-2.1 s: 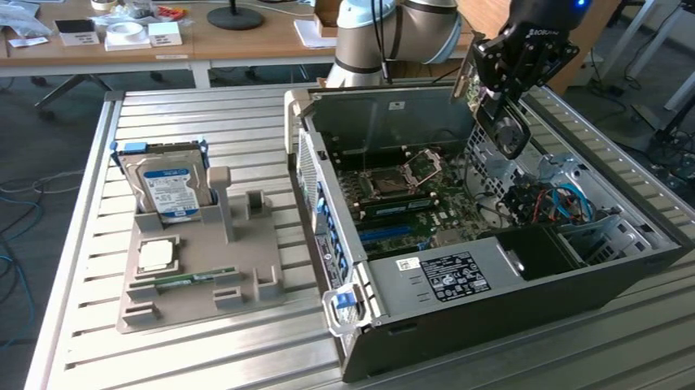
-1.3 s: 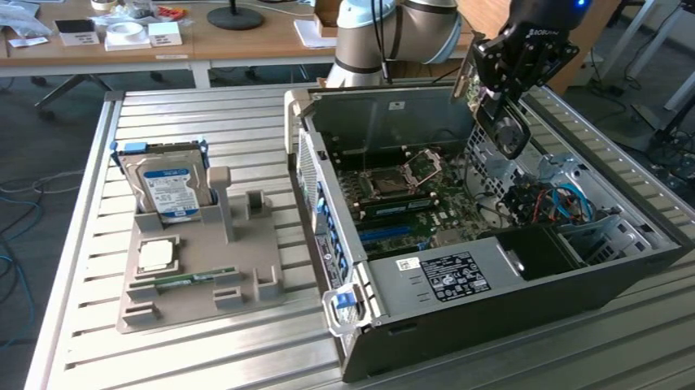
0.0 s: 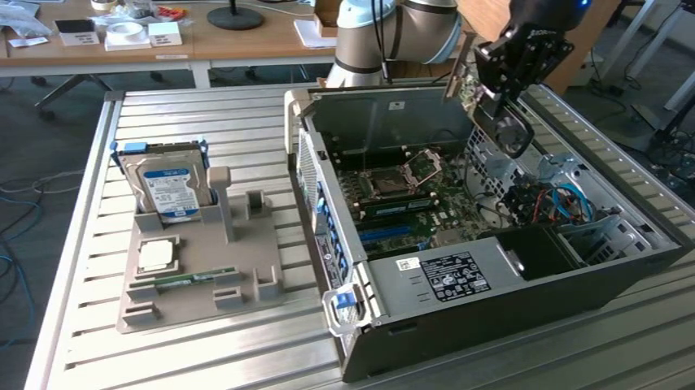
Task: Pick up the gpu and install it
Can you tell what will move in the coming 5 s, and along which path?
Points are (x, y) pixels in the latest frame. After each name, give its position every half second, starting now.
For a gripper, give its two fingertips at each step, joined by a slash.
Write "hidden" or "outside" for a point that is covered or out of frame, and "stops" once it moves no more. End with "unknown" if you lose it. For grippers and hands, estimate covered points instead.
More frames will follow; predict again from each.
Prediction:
graphics card: (493, 107) (492, 107) (490, 107) (488, 107) (486, 107) (484, 107) (483, 107) (481, 107) stops

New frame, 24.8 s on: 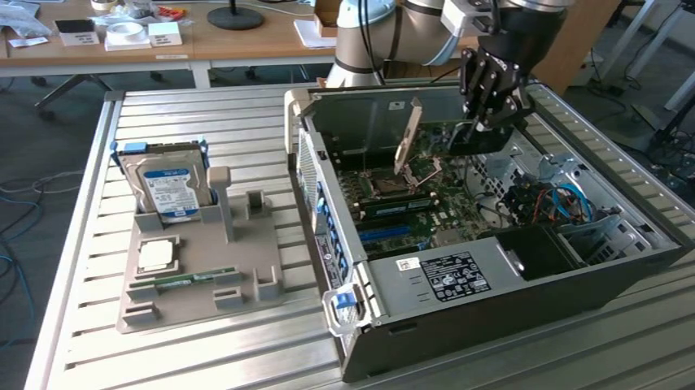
graphics card: (453, 138) (453, 138) (452, 140) (451, 142) (449, 144) (446, 146) (444, 148) (442, 150) stops
gripper: (467, 130)/(472, 138) (467, 130)/(472, 138) (465, 132)/(471, 140) (464, 134)/(470, 142) (462, 136)/(467, 145) (459, 138)/(465, 146) (456, 140)/(461, 149) (455, 142)/(460, 150) stops

